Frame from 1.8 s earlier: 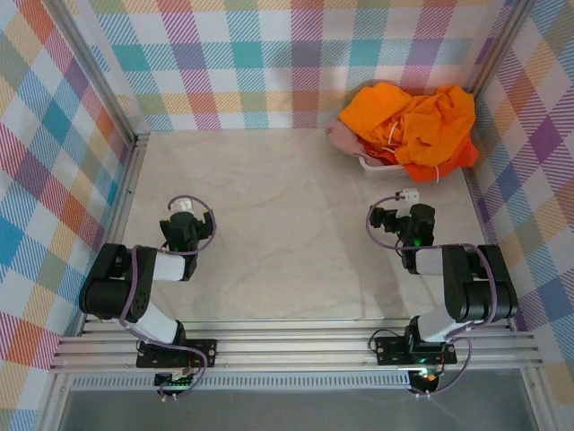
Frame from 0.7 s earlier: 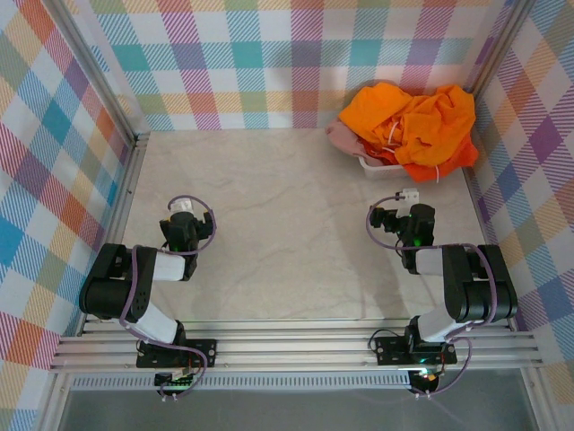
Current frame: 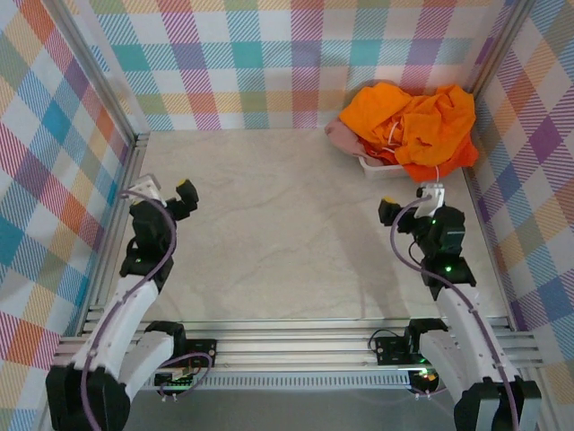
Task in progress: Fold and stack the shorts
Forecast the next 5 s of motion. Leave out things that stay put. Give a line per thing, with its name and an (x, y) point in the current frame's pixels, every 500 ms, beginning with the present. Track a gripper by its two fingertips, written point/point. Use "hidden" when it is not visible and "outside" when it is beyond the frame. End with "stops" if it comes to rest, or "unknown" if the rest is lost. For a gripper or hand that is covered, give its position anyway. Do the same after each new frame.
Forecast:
orange drawstring shorts: (411, 120) (411, 120) (411, 120) (401, 124) (353, 144) (305, 163) (273, 190) (265, 226) (262, 241) stops
robot's left gripper: (151, 195)/(183, 182) (189, 208)/(215, 199) (197, 225)/(221, 216) (197, 227)/(221, 218) (197, 228)/(221, 218) (197, 223)/(219, 212) (171, 221)/(195, 209) (198, 234)/(218, 219) (226, 244)/(246, 233) (233, 241)/(246, 235) (239, 238)/(240, 237)
robot's right gripper: (387, 198)/(419, 197) (395, 129)/(428, 133) (398, 144)/(421, 147) (407, 147)/(409, 148) (406, 96)/(407, 96) (300, 71)/(302, 70) (252, 155)/(253, 154) (298, 213)/(311, 198) (320, 220)/(342, 229) (320, 222)/(329, 236) (320, 228)/(324, 235)

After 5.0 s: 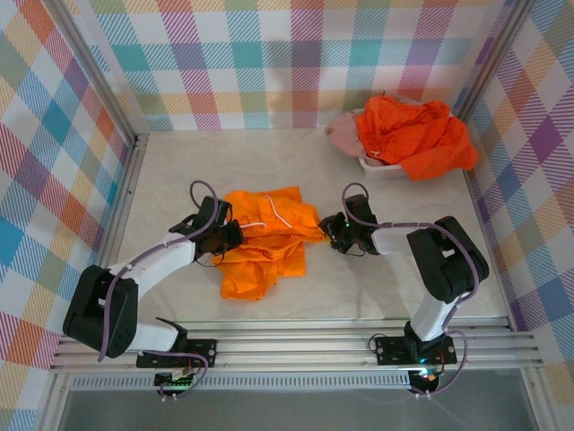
orange drawstring shorts: (262, 241) (254, 227) (226, 182) (244, 130) (257, 178) (267, 215) (267, 215) (267, 215) (266, 209) (266, 205) (266, 204)
robot's left gripper: (238, 238)/(240, 237) (230, 225)/(231, 225) (172, 138)/(172, 138) (231, 160)/(232, 160) (294, 226)/(323, 236) (186, 228)/(212, 210) (193, 248)/(215, 228) (198, 252)/(219, 232) (196, 260)/(216, 239) (185, 260)/(205, 237) (178, 276)/(194, 253)
robot's right gripper: (320, 228)/(324, 235) (312, 209)/(312, 210) (258, 92)/(258, 92) (285, 70)/(286, 70) (310, 137)/(321, 144) (307, 170)/(327, 173) (287, 228)/(309, 226) (292, 230)/(299, 231) (314, 191)/(314, 191) (331, 155)/(347, 161) (338, 201)/(356, 210)

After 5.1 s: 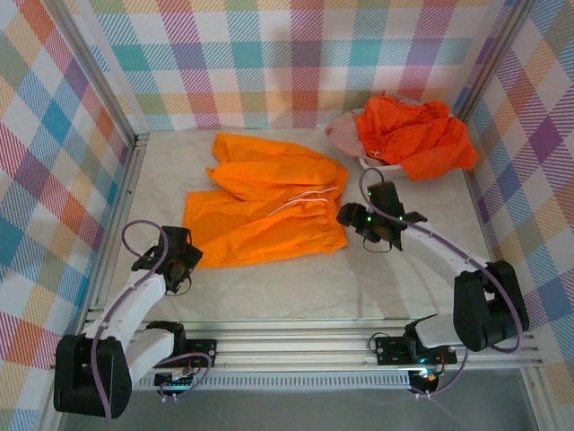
orange drawstring shorts: (266, 204) (265, 204) (261, 207) (257, 207) (256, 180) (233, 152) (230, 159) (255, 181) (210, 124) (222, 176) (240, 203)
robot's left gripper: (176, 277)/(191, 255) (176, 274)/(187, 255) (176, 274)/(181, 268) (182, 264)/(183, 264) (156, 185)/(156, 185) (104, 100)/(105, 99) (116, 96)/(116, 96) (170, 135)/(170, 135) (100, 58)/(101, 58) (141, 187)/(142, 187) (137, 212)/(138, 212)
robot's right gripper: (340, 217)/(357, 226) (339, 232)/(350, 242) (335, 233)/(344, 241) (338, 235)/(338, 235) (340, 177)/(341, 177) (343, 105)/(344, 105) (340, 100)/(340, 100) (306, 121)/(306, 122) (306, 59)/(306, 59) (321, 169)/(322, 169) (329, 238)/(330, 238)

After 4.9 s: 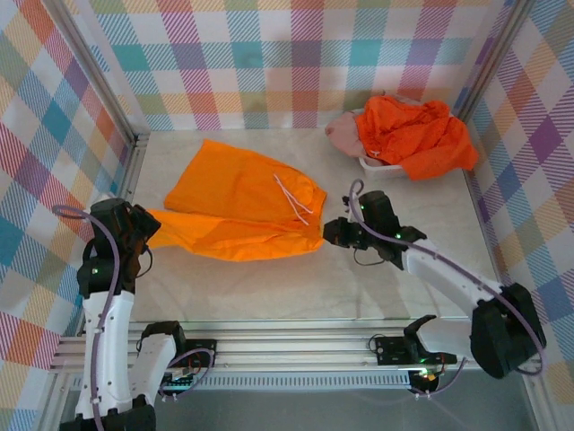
orange drawstring shorts: (240, 205) (238, 197) (236, 190) (235, 187) (237, 190) (238, 195) (236, 212) (239, 216) (240, 218) (244, 222) (257, 231)
robot's left gripper: (143, 215)/(143, 215) (133, 180)/(133, 180) (157, 143)/(157, 143) (168, 125)/(189, 107) (182, 158)/(202, 137) (199, 210)/(218, 189) (196, 241)/(215, 219) (204, 220)/(221, 199) (206, 247)/(224, 226) (203, 254)/(221, 233) (196, 236)/(214, 214)
robot's right gripper: (322, 232)/(323, 232) (337, 219)/(337, 219) (331, 186)/(331, 187) (336, 167)/(350, 181) (279, 182)/(297, 194) (289, 213)/(308, 225) (302, 234)/(322, 245) (269, 167)/(289, 175) (279, 179)/(298, 190) (285, 193)/(304, 205) (312, 194)/(335, 201)

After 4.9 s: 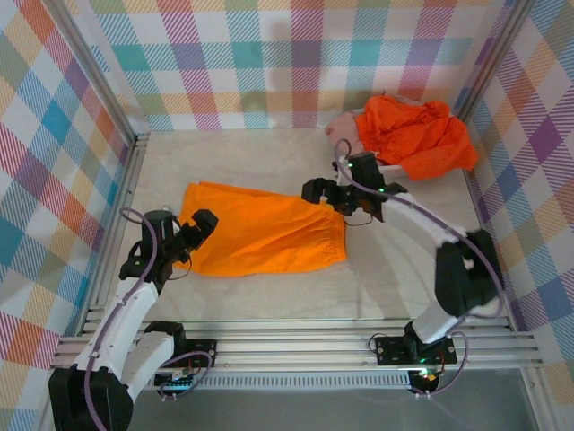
orange drawstring shorts: (257, 231) (257, 230) (257, 229) (257, 229) (257, 228) (257, 228) (266, 228) (306, 229) (328, 231) (321, 233) (315, 236)
robot's left gripper: (196, 240)/(214, 219) (205, 249)/(224, 227) (208, 253)/(227, 233) (208, 252)/(227, 232) (208, 251)/(227, 231) (208, 252)/(227, 232) (204, 246)/(224, 227) (219, 234)/(239, 220) (274, 243)/(281, 240) (283, 257)/(284, 257) (284, 257)/(284, 257)
robot's right gripper: (303, 195)/(326, 203) (333, 233)/(355, 240) (326, 237)/(350, 240) (319, 232)/(345, 238) (324, 229)/(349, 239) (327, 231)/(337, 234) (344, 226)/(345, 227) (394, 193)/(396, 193) (387, 179)/(388, 178) (356, 184)/(358, 183) (320, 209)/(321, 208)

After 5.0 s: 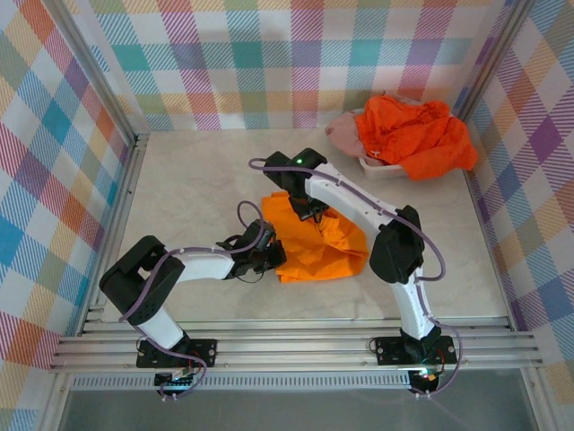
orange drawstring shorts: (315, 236) (313, 237) (311, 237) (311, 237) (313, 238) (315, 239) (319, 241) (319, 241) (319, 241) (320, 241) (340, 239)
robot's left gripper: (284, 257)/(284, 257) (286, 256)/(287, 256) (254, 254)/(277, 243) (272, 202)/(289, 184) (289, 212)/(303, 192) (270, 214)/(284, 194) (288, 202)/(303, 185) (295, 250)/(314, 235) (295, 249)/(313, 235) (295, 249)/(313, 235) (284, 244)/(304, 231)
robot's right gripper: (320, 208)/(322, 207) (296, 221)/(300, 219) (278, 201)/(302, 206) (293, 218)/(311, 237) (303, 227)/(318, 249) (310, 240)/(324, 262) (333, 208)/(352, 225) (352, 231)/(376, 245) (346, 229)/(365, 236) (346, 231)/(356, 235) (366, 230)/(366, 230)

